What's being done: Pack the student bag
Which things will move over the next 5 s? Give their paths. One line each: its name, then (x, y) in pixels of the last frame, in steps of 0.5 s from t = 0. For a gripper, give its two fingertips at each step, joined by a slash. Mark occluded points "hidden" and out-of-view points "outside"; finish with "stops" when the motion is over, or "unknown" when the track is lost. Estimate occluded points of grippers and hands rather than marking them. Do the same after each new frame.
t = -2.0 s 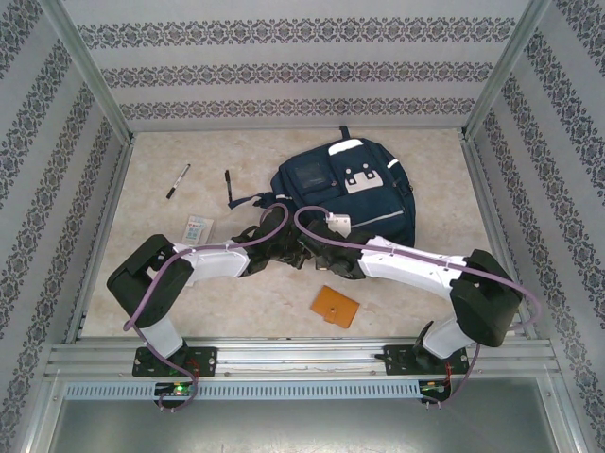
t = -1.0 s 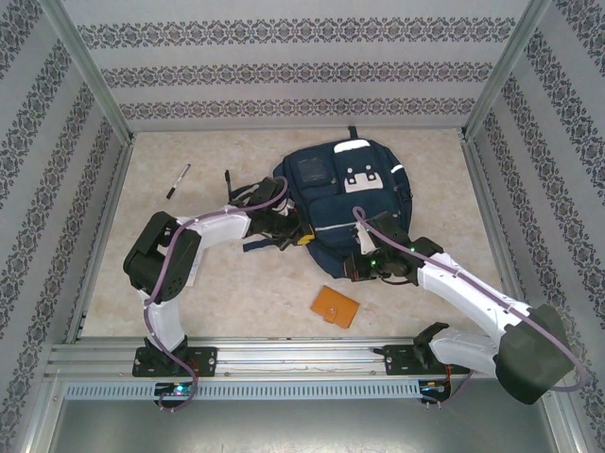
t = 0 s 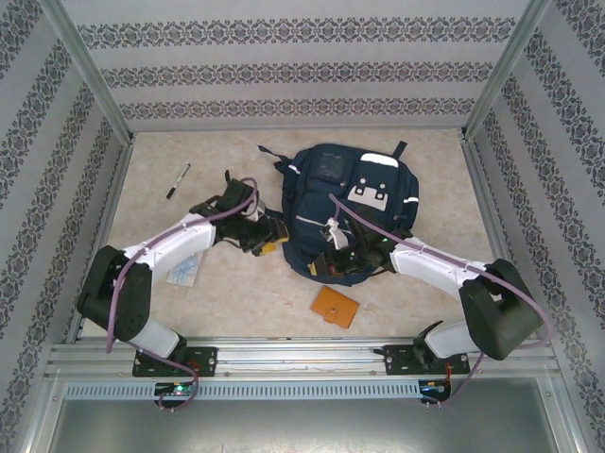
navy blue backpack: (349, 210) (349, 210) (349, 210) (349, 210) (343, 207) (339, 206) stops
left gripper: (272, 250)/(286, 238) (287, 257)/(297, 249) (292, 258)/(300, 252) (290, 256)/(298, 249) (274, 230)/(286, 221) (270, 237)/(285, 226) (273, 246)/(284, 238) (275, 245)/(283, 239) (283, 245)/(293, 239) (307, 251)/(315, 244) (337, 241)/(344, 232)
right gripper: (313, 275)/(310, 265) (310, 279)/(307, 269) (317, 277)/(315, 266) (333, 271)/(331, 260) (335, 275)/(332, 264) (322, 273)/(318, 261) (325, 273)/(320, 261) (363, 262)/(359, 254) (383, 250)/(381, 243) (397, 237)/(399, 225) (396, 241)/(400, 226)

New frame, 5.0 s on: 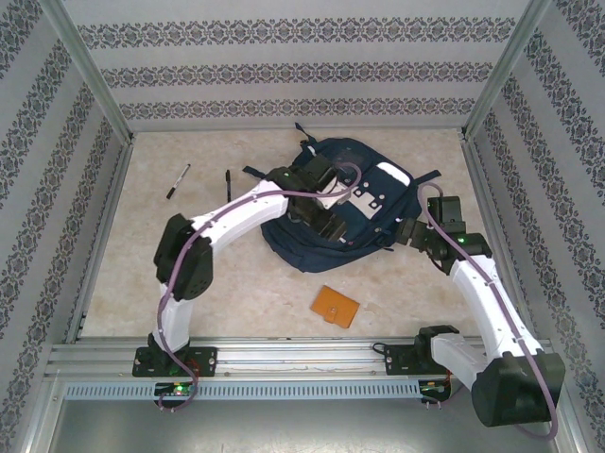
left gripper: (337, 241)/(344, 232) (344, 252)/(353, 243) (345, 253)/(354, 246) (346, 240)/(355, 231) (345, 229)/(356, 218) (343, 227)/(353, 215) (340, 224)/(350, 212) (339, 222)/(348, 209) (340, 220)/(350, 206) (343, 218)/(353, 205) (344, 228)/(354, 217)
right gripper: (396, 241)/(400, 226) (390, 244)/(395, 227) (388, 241)/(391, 226) (391, 236)/(382, 222) (392, 233)/(375, 219) (388, 234)/(373, 221) (384, 236)/(372, 224) (380, 238)/(371, 227) (381, 238)/(373, 228) (379, 240)/(372, 230) (375, 242)/(370, 232)

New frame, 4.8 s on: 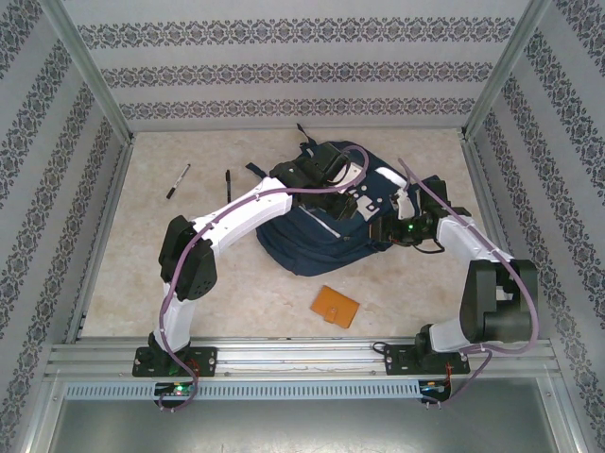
left gripper: (346, 219)/(355, 208) (342, 241)/(352, 231) (338, 262)/(348, 255) (321, 252)/(330, 245) (321, 240)/(331, 232) (326, 226)/(337, 218) (326, 226)/(337, 217) (326, 226)/(337, 217) (326, 225)/(337, 216) (327, 223)/(337, 214) (331, 223)/(340, 214)
right gripper: (375, 242)/(370, 231) (375, 242)/(371, 232) (375, 243)/(372, 233) (378, 242)/(375, 232) (370, 239)/(367, 228) (358, 235)/(354, 224) (369, 233)/(364, 223) (368, 232)/(363, 222) (370, 232)/(365, 221) (342, 236)/(338, 226) (366, 239)/(356, 221)

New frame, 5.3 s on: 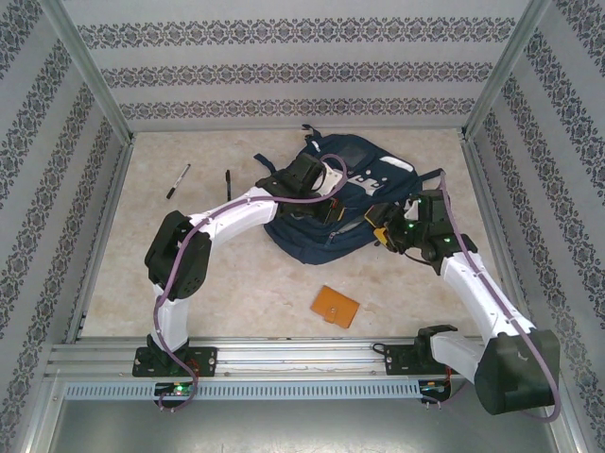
navy blue backpack: (338, 196) (338, 196) (338, 196) (338, 196) (335, 196) (331, 195) (331, 195) (340, 197) (347, 205) (354, 206) (359, 199)
left gripper: (334, 223)/(342, 213) (334, 223)/(342, 213) (334, 223)/(342, 213) (331, 223)/(340, 214) (320, 230)/(327, 218) (320, 255)/(326, 245) (317, 245)/(321, 235) (296, 243)/(300, 232) (314, 249)/(319, 237) (321, 252)/(328, 241) (313, 251)/(319, 241)
right gripper: (381, 241)/(366, 218) (365, 239)/(355, 216) (359, 236)/(349, 207) (353, 229)/(344, 201) (343, 219)/(336, 200) (337, 213)/(329, 198) (336, 213)/(329, 198) (351, 210)/(344, 195) (352, 230)/(345, 210) (356, 239)/(347, 215) (361, 234)/(349, 208)

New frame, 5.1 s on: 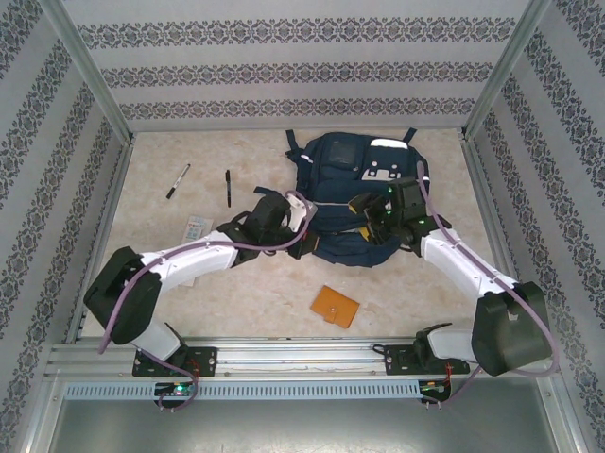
navy blue backpack: (360, 197) (357, 196) (349, 196) (346, 198) (344, 199) (345, 200) (359, 205) (358, 202) (354, 204) (349, 206) (349, 206)
left gripper: (312, 251)/(318, 241) (315, 243)/(322, 233) (312, 232)/(319, 222) (316, 235)/(323, 225) (314, 233)/(321, 224) (290, 226)/(295, 217) (319, 242)/(326, 231) (307, 234)/(313, 223) (294, 222)/(299, 212) (282, 210)/(285, 201) (263, 242)/(267, 228)
right gripper: (362, 233)/(350, 207) (355, 225)/(348, 212) (350, 204)/(343, 193) (348, 204)/(342, 194) (348, 204)/(342, 194) (353, 208)/(347, 194) (354, 244)/(336, 211) (355, 237)/(346, 221) (363, 242)/(342, 221) (372, 247)/(338, 221) (344, 253)/(343, 236)

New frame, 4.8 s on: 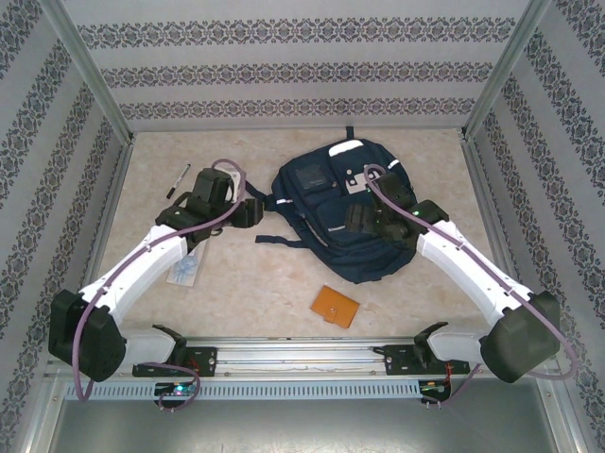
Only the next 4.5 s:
orange leather wallet: (335, 307) (335, 307) (329, 309) (316, 312) (309, 311) (307, 299) (341, 262) (411, 217) (426, 218) (398, 219)
left gripper: (260, 220)/(262, 205) (268, 276)/(276, 263) (278, 305)/(292, 293) (281, 314)/(298, 301) (281, 314)/(297, 300) (285, 309)/(300, 295) (294, 270)/(312, 270) (325, 234)/(343, 243) (351, 241)/(361, 233) (344, 197)/(352, 187)
right gripper: (347, 228)/(350, 210) (340, 290)/(334, 275) (334, 312)/(327, 300) (323, 305)/(317, 293) (313, 302)/(308, 288) (317, 301)/(312, 287) (350, 276)/(348, 262) (408, 238)/(411, 226) (419, 237)/(423, 226) (401, 236)/(402, 225)

